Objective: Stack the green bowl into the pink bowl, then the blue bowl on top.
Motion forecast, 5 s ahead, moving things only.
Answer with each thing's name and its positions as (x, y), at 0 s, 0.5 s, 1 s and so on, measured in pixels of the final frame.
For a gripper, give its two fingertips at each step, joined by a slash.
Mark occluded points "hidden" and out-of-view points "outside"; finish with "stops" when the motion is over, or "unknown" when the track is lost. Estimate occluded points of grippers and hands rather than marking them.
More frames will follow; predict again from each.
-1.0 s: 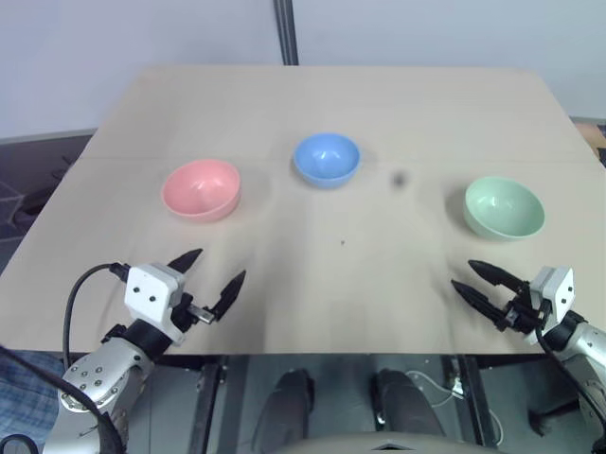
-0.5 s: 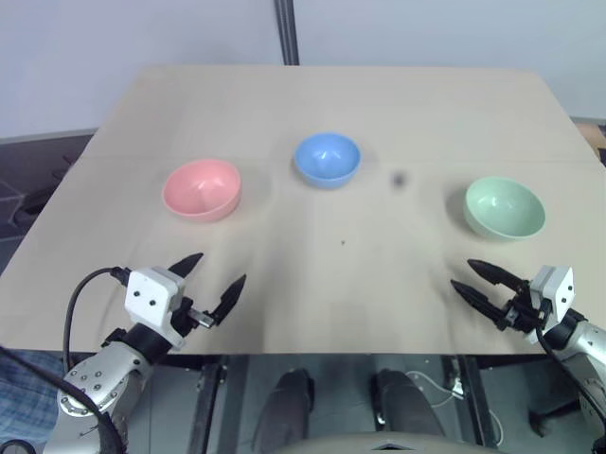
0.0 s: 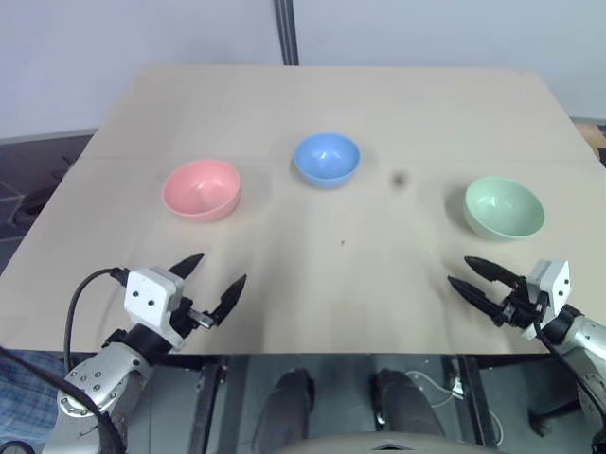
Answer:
pink bowl: (202, 190) (202, 190) (202, 190) (193, 188) (241, 196) (318, 222) (325, 235) (335, 231) stops
left gripper: (205, 253)/(246, 274) (195, 232)/(237, 255) (180, 204)/(219, 222) (197, 204)/(227, 222) (247, 217)/(262, 227) (300, 242)/(298, 251) (314, 242)/(308, 262) (325, 212)/(329, 261) (249, 225)/(268, 269) (249, 237)/(264, 286) (248, 249)/(260, 303)
right gripper: (464, 257)/(447, 276) (450, 241)/(435, 264) (439, 228)/(424, 253) (442, 225)/(426, 251) (446, 224)/(429, 249) (445, 221)/(428, 246) (443, 222)/(426, 247) (446, 217)/(428, 242) (462, 206)/(443, 226) (474, 210)/(456, 225) (487, 214)/(469, 223)

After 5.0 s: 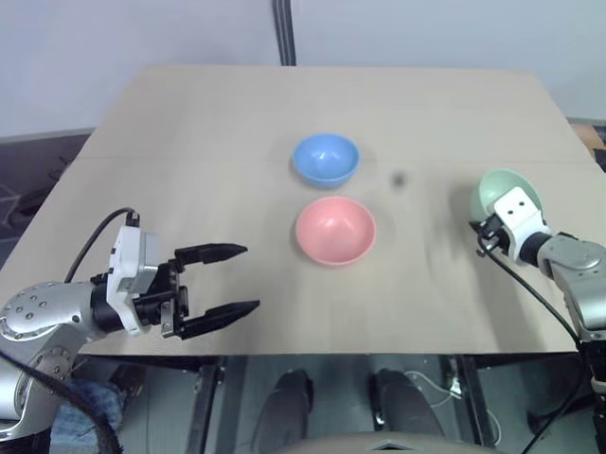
green bowl: (507, 202) (429, 173) (346, 208) (335, 223) (336, 228) (333, 229) (329, 234) (329, 234) (330, 233) (333, 231) (335, 230)
blue bowl: (326, 160) (326, 160) (326, 160) (326, 160) (325, 160) (320, 159) (318, 156) (318, 153) (328, 175) (333, 202) (336, 219)
left gripper: (248, 249)/(260, 303) (245, 244)/(259, 295) (249, 244)/(261, 295) (248, 247)/(261, 297) (228, 218)/(251, 260) (191, 196)/(227, 227) (187, 200)/(224, 231) (196, 199)/(231, 232) (207, 202)/(239, 239) (220, 218)/(246, 258) (224, 231)/(247, 272)
right gripper: (487, 214)/(469, 223) (426, 196)/(401, 206) (343, 236)/(333, 252) (334, 219)/(332, 246) (323, 162)/(316, 185) (320, 167)/(312, 177) (314, 175)/(307, 185) (314, 183)/(311, 192) (333, 207)/(332, 218) (365, 215)/(364, 237) (402, 220)/(402, 248)

